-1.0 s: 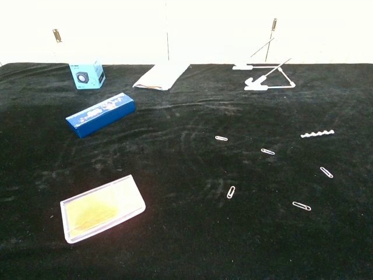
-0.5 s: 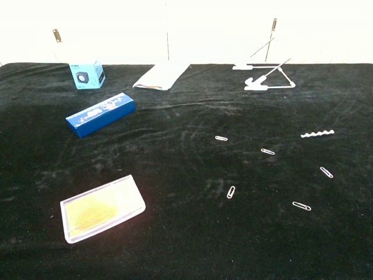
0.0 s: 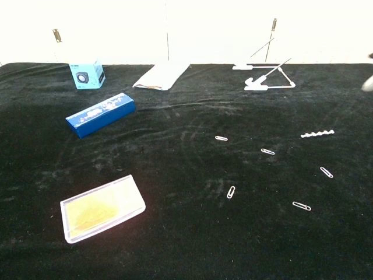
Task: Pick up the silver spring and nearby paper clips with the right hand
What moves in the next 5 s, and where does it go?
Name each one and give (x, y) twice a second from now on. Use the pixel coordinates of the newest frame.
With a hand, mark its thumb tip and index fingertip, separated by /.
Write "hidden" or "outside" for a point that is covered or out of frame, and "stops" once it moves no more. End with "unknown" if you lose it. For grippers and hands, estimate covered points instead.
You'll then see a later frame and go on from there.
silver spring: (318, 134) (318, 134) (318, 134) (318, 134) (318, 134) (318, 134) (317, 134) (317, 134) (317, 128) (312, 123) (293, 129)
right robot hand: (372, 108)/(363, 89) (339, 126)/(324, 110) (317, 133)/(309, 121) (315, 136)/(308, 125) (309, 140)/(303, 130) (307, 140)/(303, 133) (307, 140)/(305, 133) (306, 140)/(304, 134) (306, 133)/(305, 126) (300, 126)/(300, 118) (283, 131)/(283, 123)

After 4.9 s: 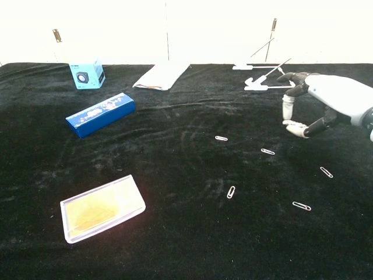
silver spring: (297, 125) (277, 144) (267, 148) (249, 132) (224, 131) (212, 134) (234, 119) hidden hidden hidden (369, 169)
paper clip: (268, 152) (268, 152) hidden (255, 141) hidden hidden hidden hidden hidden hidden hidden
right robot hand: (287, 127)/(287, 119) (268, 146)/(266, 138) (258, 150)/(258, 142) (240, 133)/(241, 125) (216, 132)/(217, 124) (205, 136)/(205, 129) (226, 121)/(227, 114) outside outside outside outside

